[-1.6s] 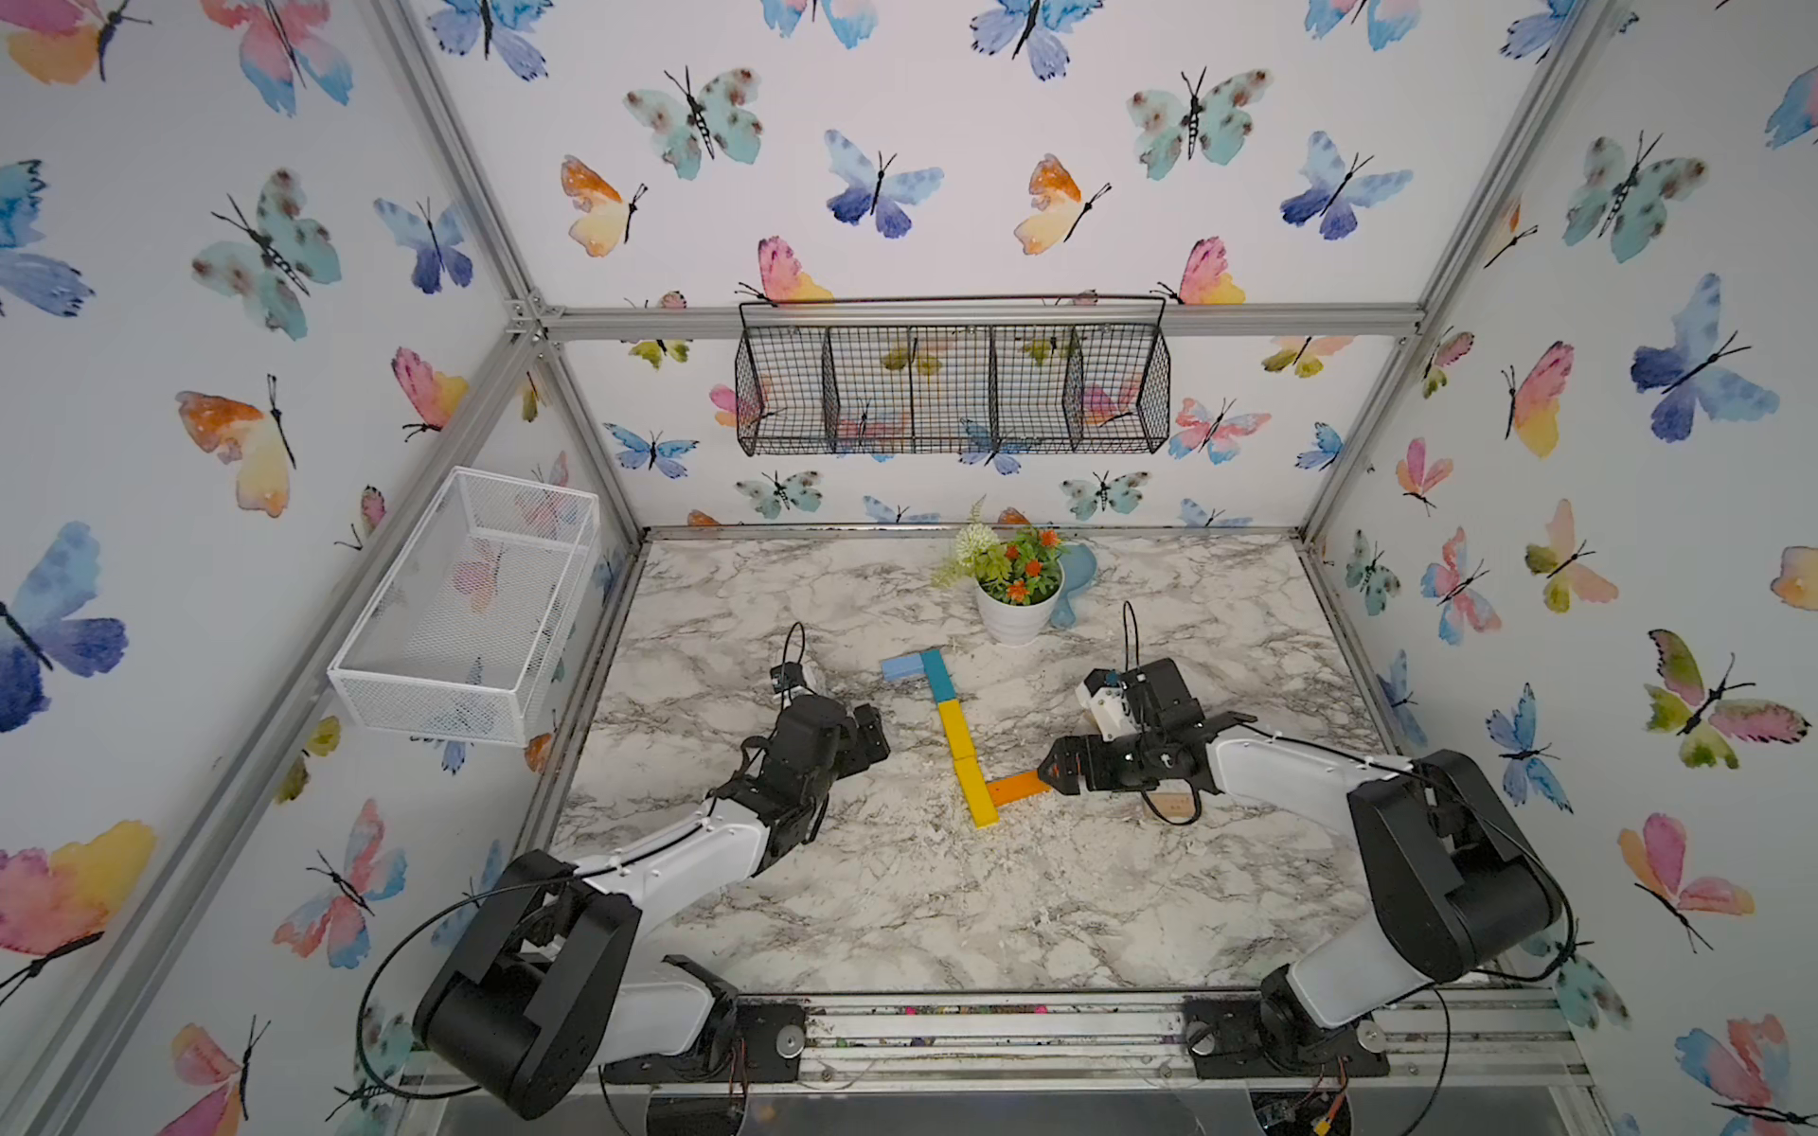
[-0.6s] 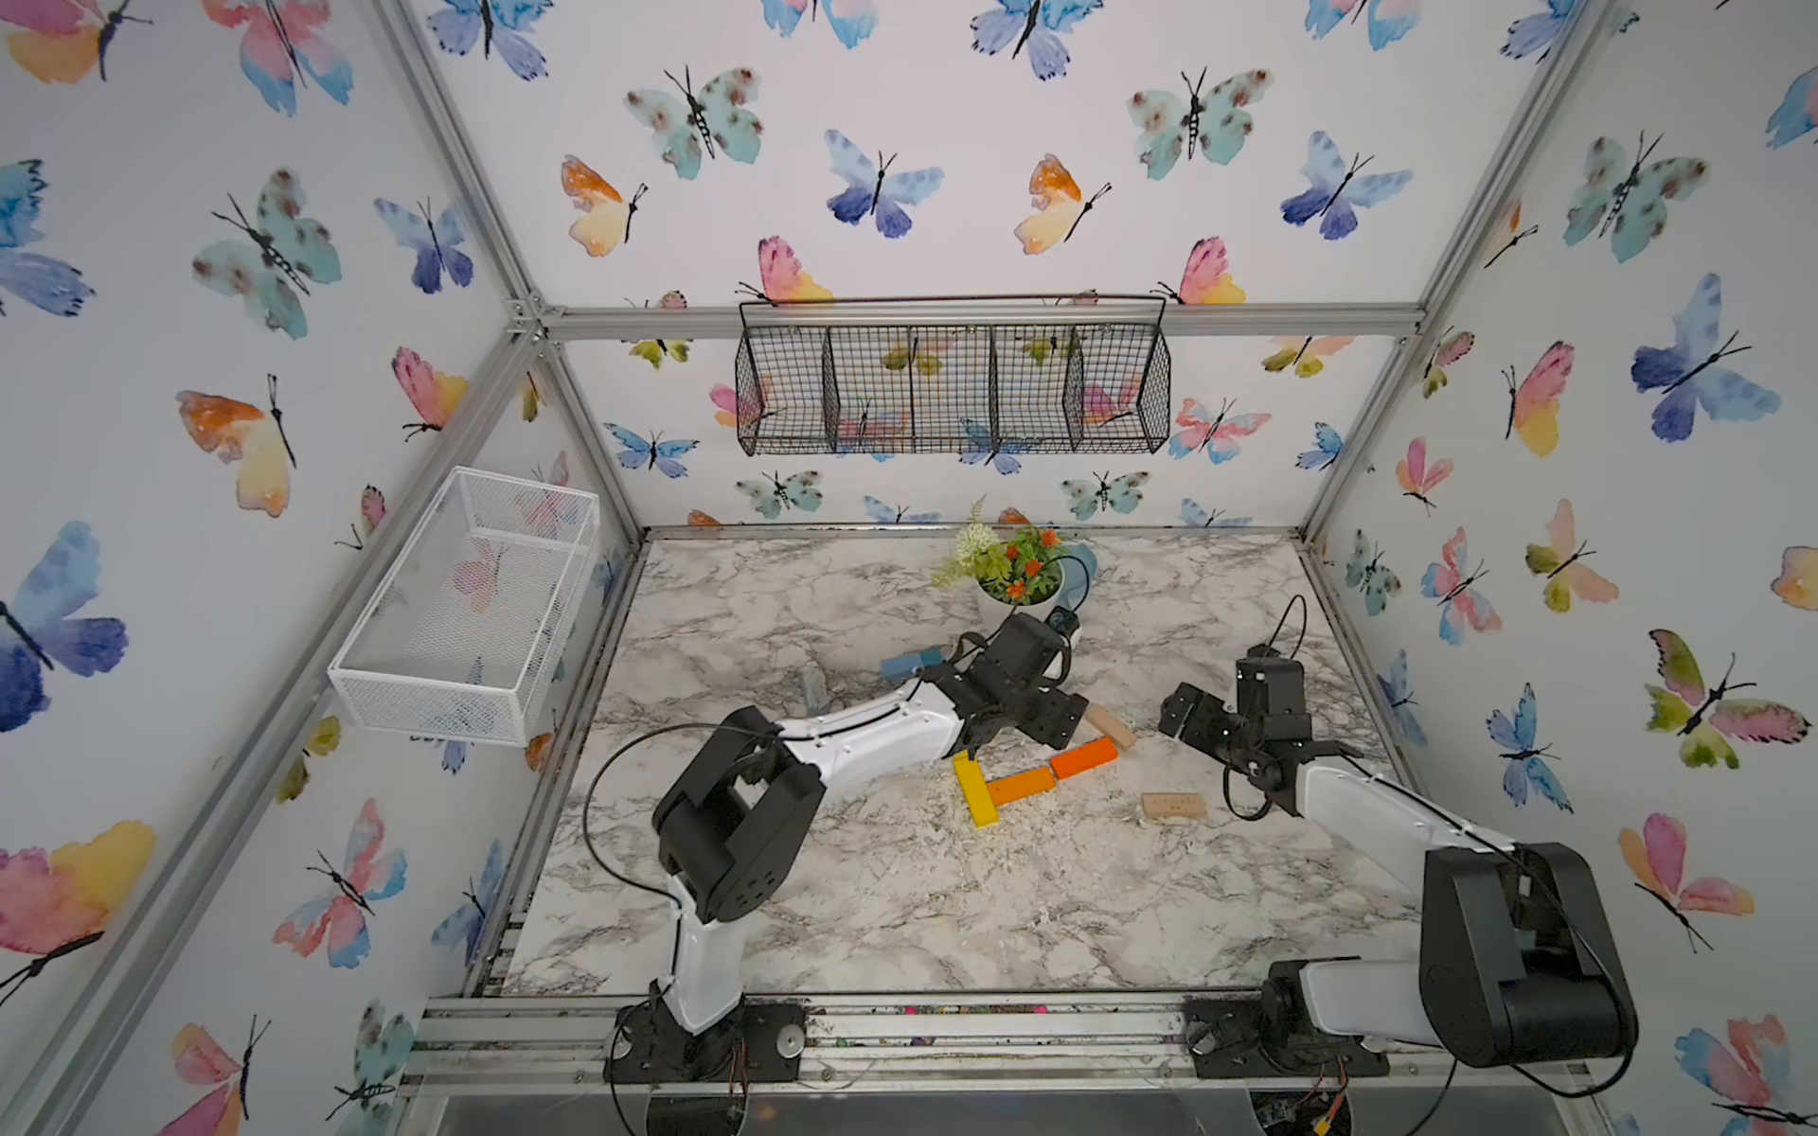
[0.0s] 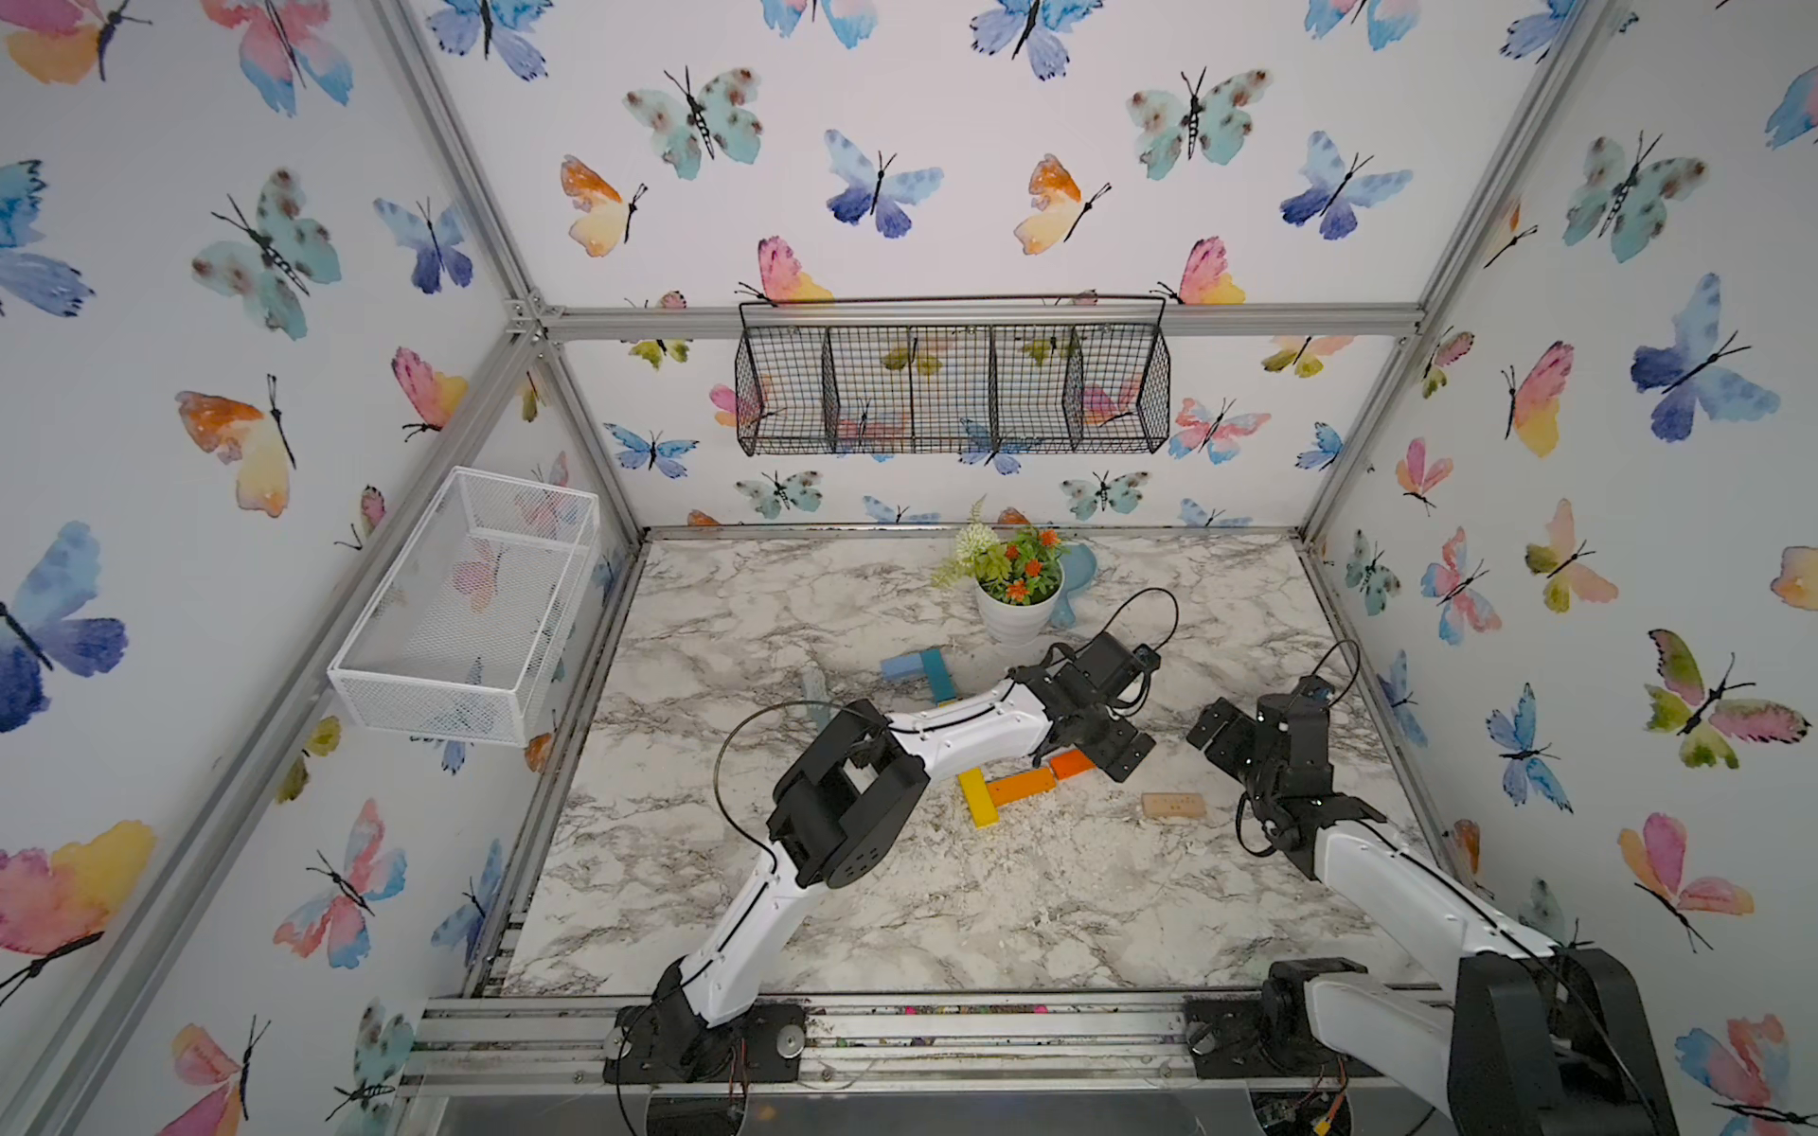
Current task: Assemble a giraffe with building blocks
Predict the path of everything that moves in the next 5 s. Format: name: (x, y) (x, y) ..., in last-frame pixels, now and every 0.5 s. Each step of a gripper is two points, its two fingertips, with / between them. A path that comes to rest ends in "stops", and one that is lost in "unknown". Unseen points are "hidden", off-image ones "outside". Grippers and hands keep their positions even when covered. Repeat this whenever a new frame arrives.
left gripper: (1142, 730)/(1116, 775) (1141, 729)/(1114, 772) (1140, 728)/(1113, 768) (1139, 727)/(1111, 764) (1125, 710)/(1102, 747) (1082, 801)/(1054, 839) (1040, 892)/(1006, 932) (1052, 886)/(1018, 930) (988, 804)/(972, 849) (881, 698)/(891, 740) (882, 712)/(890, 755)
right gripper: (1190, 741)/(1219, 701) (1188, 739)/(1217, 700) (1186, 737)/(1215, 698) (1185, 736)/(1213, 696) (1185, 736)/(1213, 696) (1180, 736)/(1207, 697) (1176, 736)/(1201, 699) (1169, 739)/(1191, 700) (1127, 775)/(1129, 738) (1056, 850)/(1031, 819) (1029, 889)/(1004, 858)

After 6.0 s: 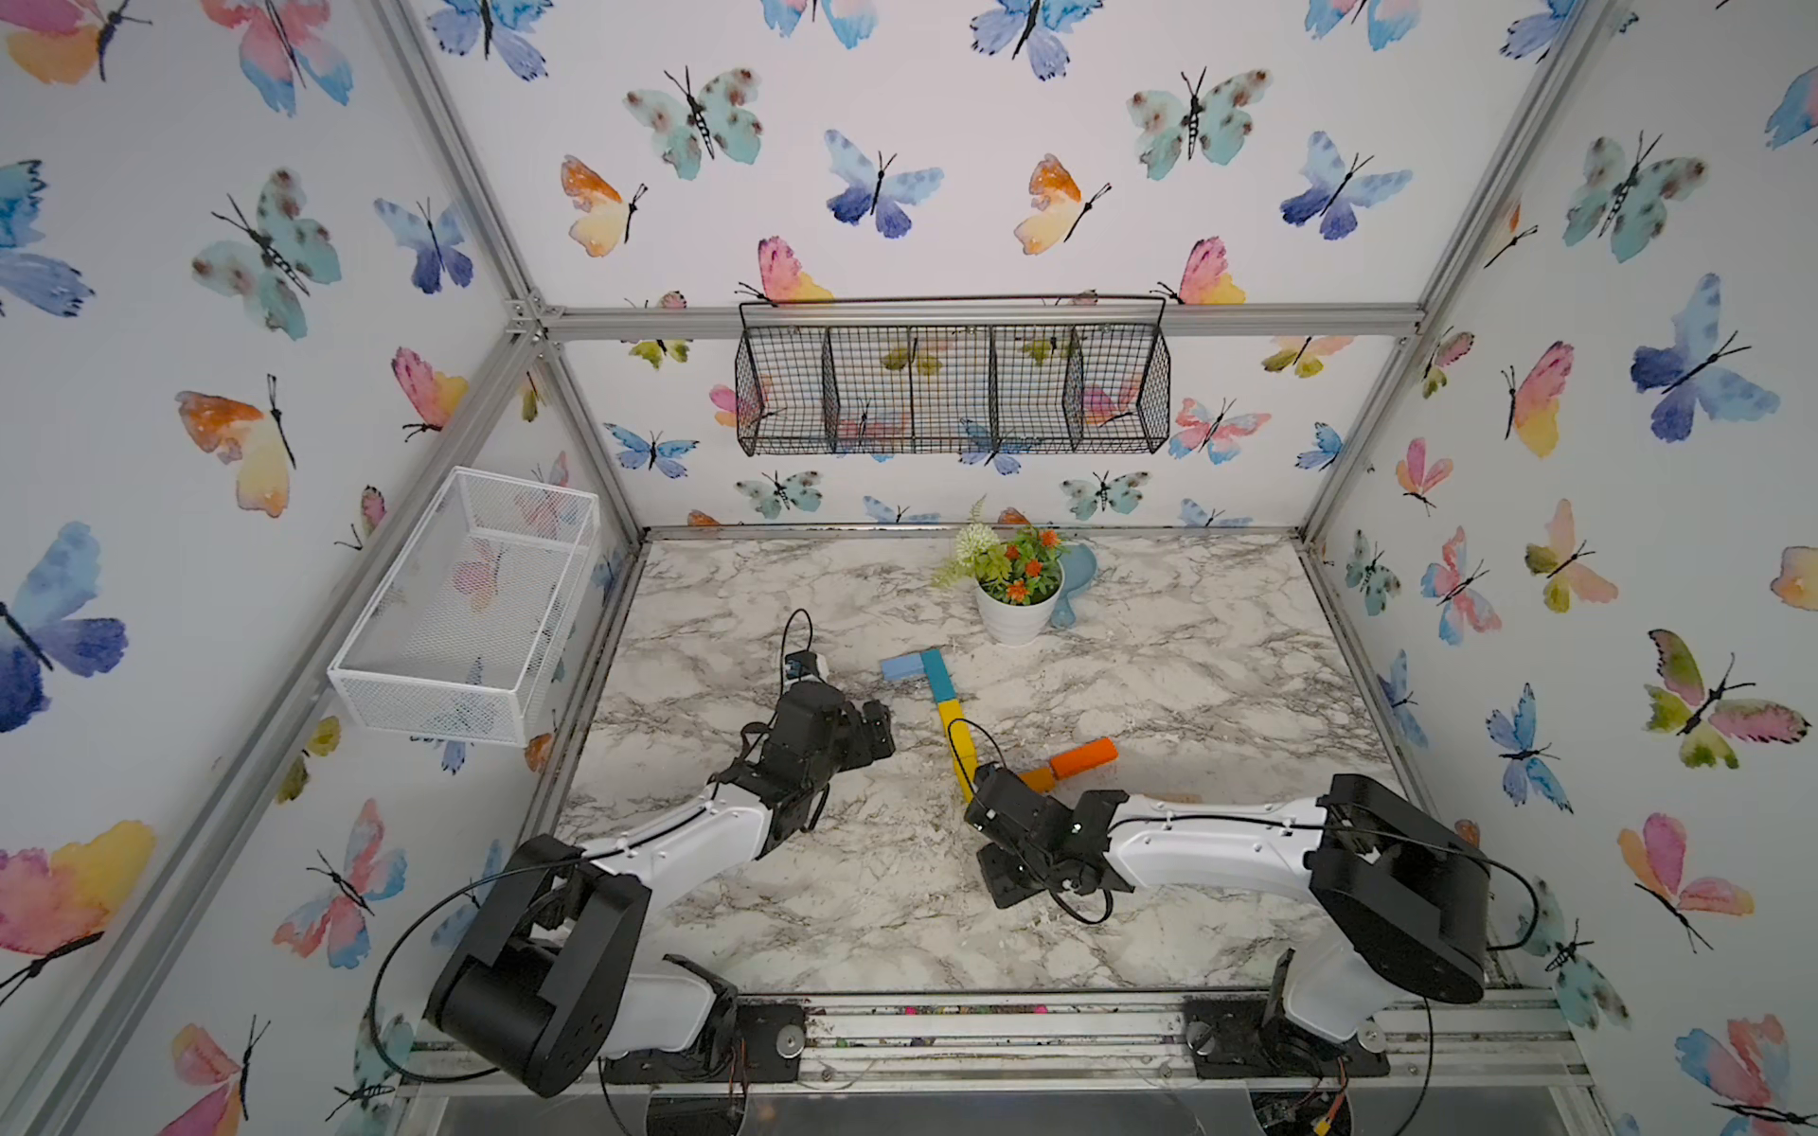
plain wooden block: (1170, 807) hidden hidden hidden hidden hidden hidden (1170, 813) (1170, 829) (1159, 834) (1147, 840)
right gripper: (1003, 903)/(983, 861) (992, 892)/(978, 851) (982, 883)/(974, 843) (980, 883)/(971, 843) (976, 880)/(968, 840) (980, 863)/(973, 821) (1036, 794)/(1037, 750) (1111, 746)/(1124, 704) (1119, 801)/(1136, 761) (1113, 811)/(1126, 770) (1106, 822)/(1116, 779)

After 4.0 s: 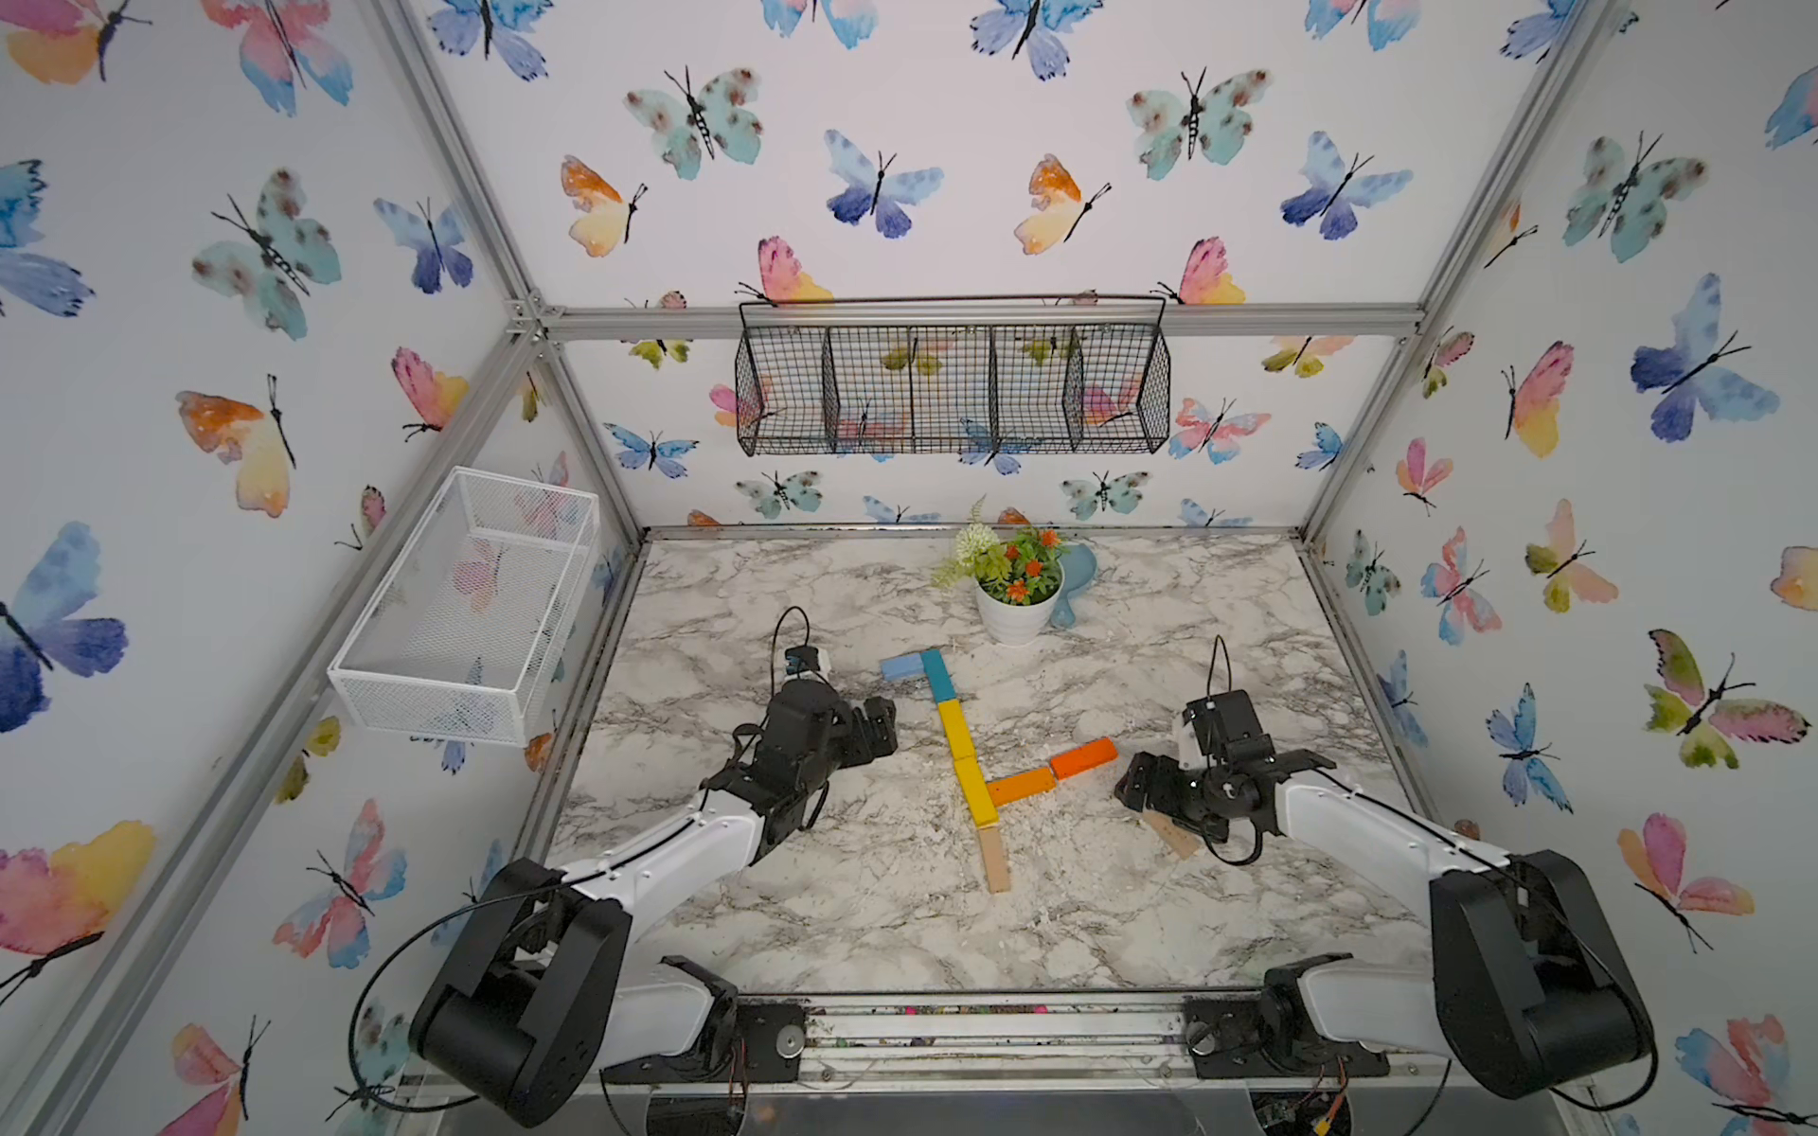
plain wooden block: (1170, 829) (1159, 834) (1147, 840) (1145, 846) (1138, 849) (1121, 825) (1112, 808) stops
right gripper: (1119, 801)/(1136, 761) (1113, 811)/(1126, 770) (1106, 822)/(1116, 779) (1113, 837)/(1114, 790) (1118, 841)/(1114, 793) (1106, 820)/(1095, 775) (1096, 806)/(1080, 763) stops

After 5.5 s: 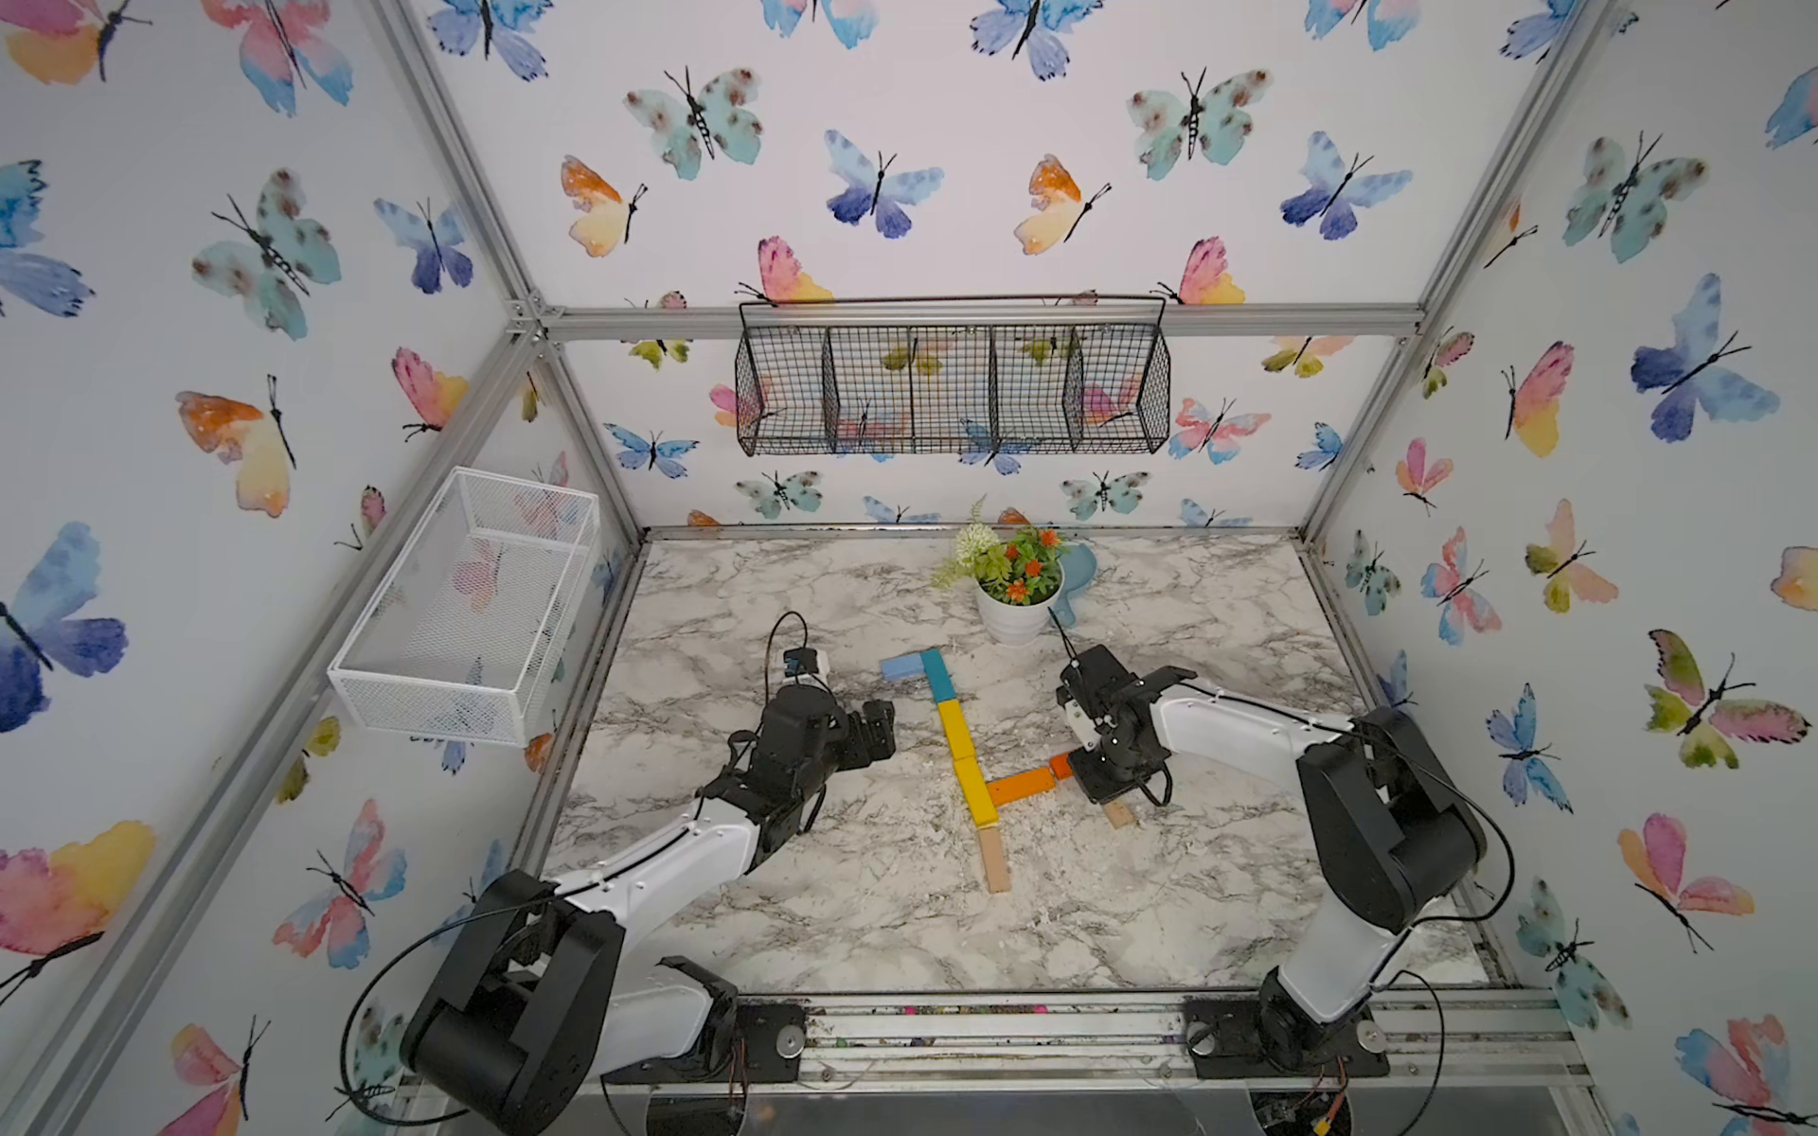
left gripper: (889, 710)/(895, 755) (889, 710)/(895, 755) (889, 710)/(895, 755) (889, 710)/(895, 755) (889, 710)/(895, 755) (881, 708)/(891, 750) (822, 693)/(860, 710) (763, 677)/(829, 669) (675, 690)/(754, 669) (671, 700)/(748, 694) (673, 696)/(753, 687)
right gripper: (1094, 801)/(1071, 758) (1082, 807)/(1062, 764) (1074, 738)/(1065, 696) (1055, 750)/(1050, 708) (1053, 746)/(1050, 703) (1086, 709)/(1087, 663) (1130, 699)/(1165, 677) (1175, 689)/(1242, 690) (1196, 684)/(1278, 696) stops

